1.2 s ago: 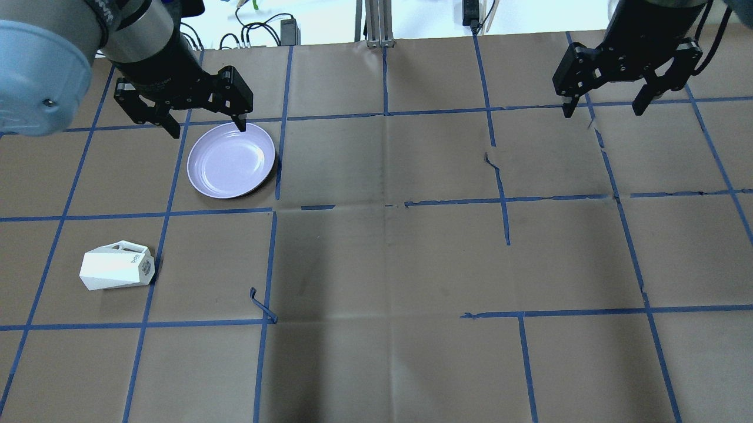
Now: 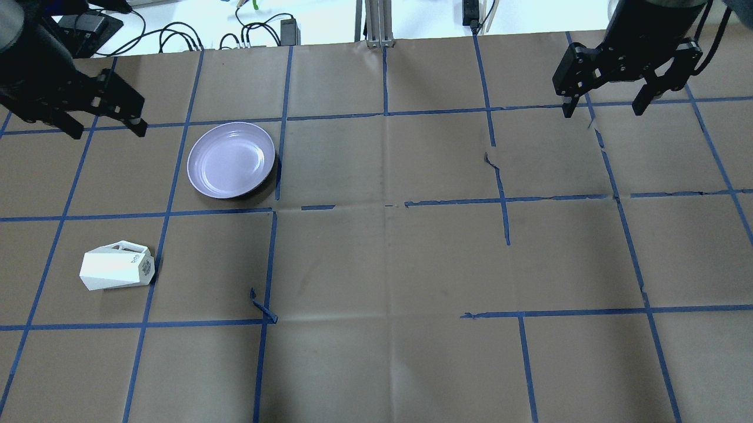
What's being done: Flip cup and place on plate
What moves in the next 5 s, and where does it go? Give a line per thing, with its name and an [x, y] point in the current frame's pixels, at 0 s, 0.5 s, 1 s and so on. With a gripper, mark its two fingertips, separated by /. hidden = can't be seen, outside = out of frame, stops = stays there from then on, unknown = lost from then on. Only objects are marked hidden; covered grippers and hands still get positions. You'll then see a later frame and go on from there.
white faceted cup: [116, 267] [116, 267] [116, 267] [116, 267] [116, 267] [116, 267] [116, 263] [115, 251] [116, 231] [147, 192] [180, 158]
robot's left gripper: [88, 132]/[147, 130] outside/[49, 160] outside outside [33, 247]/[32, 242] [75, 252]/[67, 243] [97, 261]/[89, 252] [105, 255]/[104, 253] [105, 219]/[105, 219] [150, 172]/[151, 172] [189, 149]/[190, 150]

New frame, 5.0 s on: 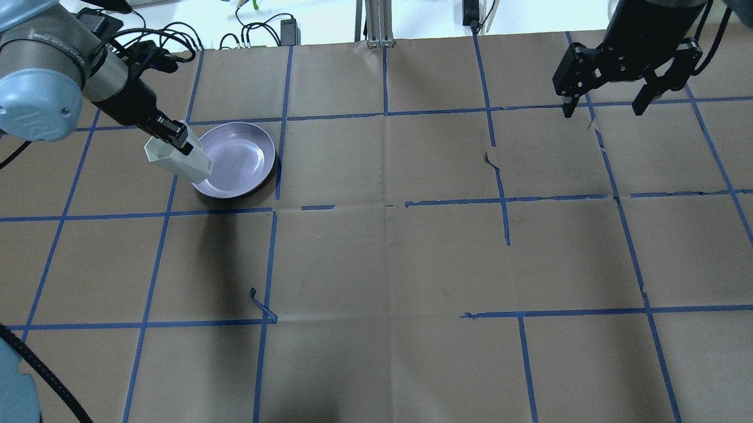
white faceted cup: [179, 159] [204, 150] [216, 155] stops
robot's left gripper: [188, 150]/[189, 150] [218, 144]/[219, 144] [235, 156]/[237, 157] [213, 141]/[241, 153] [190, 124]/[238, 132] [173, 126]/[230, 127] [160, 127]/[220, 129] stops

